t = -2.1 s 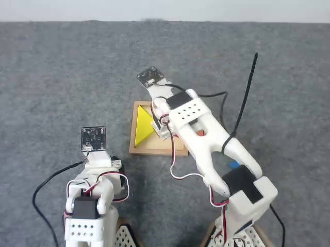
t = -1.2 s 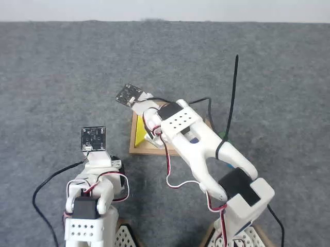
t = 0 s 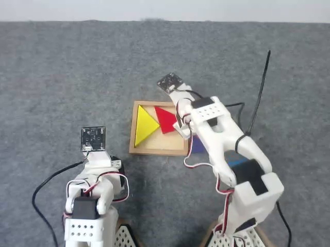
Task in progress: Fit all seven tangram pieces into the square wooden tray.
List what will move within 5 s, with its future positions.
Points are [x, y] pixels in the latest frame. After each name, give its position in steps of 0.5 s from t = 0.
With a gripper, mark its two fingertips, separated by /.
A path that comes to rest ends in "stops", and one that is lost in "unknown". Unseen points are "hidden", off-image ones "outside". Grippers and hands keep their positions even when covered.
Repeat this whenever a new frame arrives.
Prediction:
tan small triangle: hidden hidden hidden hidden hidden [209, 128] [209, 128] hidden hidden hidden [210, 138]
green square: hidden [219, 141] [219, 141] hidden hidden [219, 141] [219, 141] [221, 142] [224, 143] [227, 143] [228, 143]
right gripper: [186, 127]/[189, 124] [181, 117]/[185, 115] [184, 125]/[187, 123] [203, 145]/[206, 143] [209, 149]/[213, 147] [222, 136]/[229, 134] [204, 121]/[216, 118] [197, 121]/[209, 117] [194, 124]/[206, 120] stops

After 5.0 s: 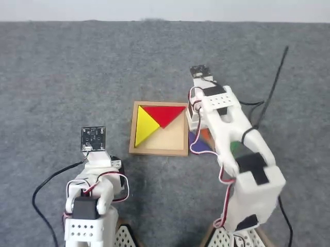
orange parallelogram: [202, 127] [192, 127] [183, 127] [182, 128] [182, 128] [182, 128] [179, 133] [178, 134] hidden hidden [185, 122]
square wooden tray: [160, 128] [161, 128] [163, 129] [167, 128] stops
yellow large triangle: [145, 126] [146, 126] [148, 126] [151, 127] stops
purple medium triangle: [197, 145] [199, 145] [201, 145] [204, 144] [205, 144] [205, 144] [205, 144] hidden hidden [205, 144] [205, 144]
right gripper: [194, 124]/[206, 121] [184, 124]/[196, 121] [176, 123]/[188, 120] [177, 116]/[190, 113] [182, 114]/[192, 112] [182, 115]/[187, 113] [177, 115]/[182, 114] [179, 128]/[183, 126] [182, 129]/[185, 127] [185, 126]/[188, 124] [192, 126]/[196, 124]

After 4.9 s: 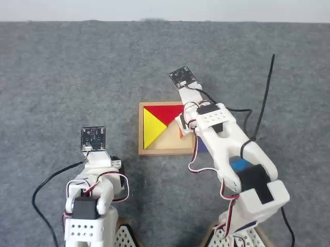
tan small triangle: hidden hidden [209, 135] hidden hidden [212, 137] hidden hidden hidden [170, 134] [169, 134]
right gripper: [187, 125]/[191, 123] [213, 131]/[217, 129] [221, 137]/[228, 132] [216, 137]/[225, 130] [210, 136]/[220, 129] [209, 134]/[216, 129] [209, 130]/[216, 125] [183, 123]/[189, 117] [173, 125]/[173, 117] [173, 129]/[168, 123] [171, 131]/[166, 125]

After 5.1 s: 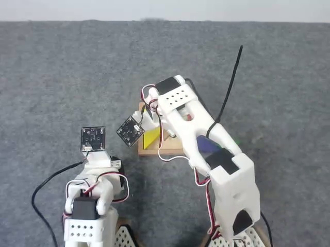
right gripper: [171, 131]/[166, 125] [173, 133]/[167, 128] [170, 134]/[162, 129] [174, 124]/[168, 117] [175, 115]/[176, 107] [175, 132]/[178, 129] [162, 144]/[165, 141] [165, 144]/[168, 140] [172, 137]/[175, 134] [174, 133]/[177, 130] [175, 129]/[178, 126]

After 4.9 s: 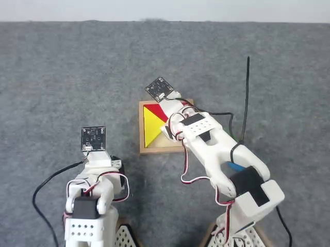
green square: hidden hidden hidden hidden hidden hidden [230, 133] hidden hidden [164, 140] [166, 140]
right gripper: [174, 130]/[177, 127] [190, 128]/[193, 125] [213, 131]/[218, 126] [218, 139]/[228, 131] [224, 148]/[238, 136] [225, 145]/[239, 132] [220, 138]/[234, 126] [198, 135]/[211, 123] [168, 145]/[176, 130] [165, 146]/[165, 128] [168, 143]/[166, 125]

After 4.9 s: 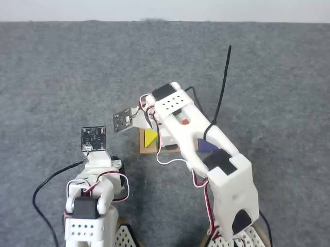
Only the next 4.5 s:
green square: [166, 140] [169, 138] [169, 138] [169, 138] [169, 138] [163, 138] [159, 138] hidden hidden hidden
right gripper: [168, 146]/[165, 128] [167, 133]/[168, 112] [169, 136]/[172, 126] [173, 137]/[176, 133] [178, 135]/[181, 131] [175, 133]/[178, 129] [168, 134]/[171, 131] [157, 147]/[160, 144] [157, 149]/[161, 146] [162, 143]/[166, 139]

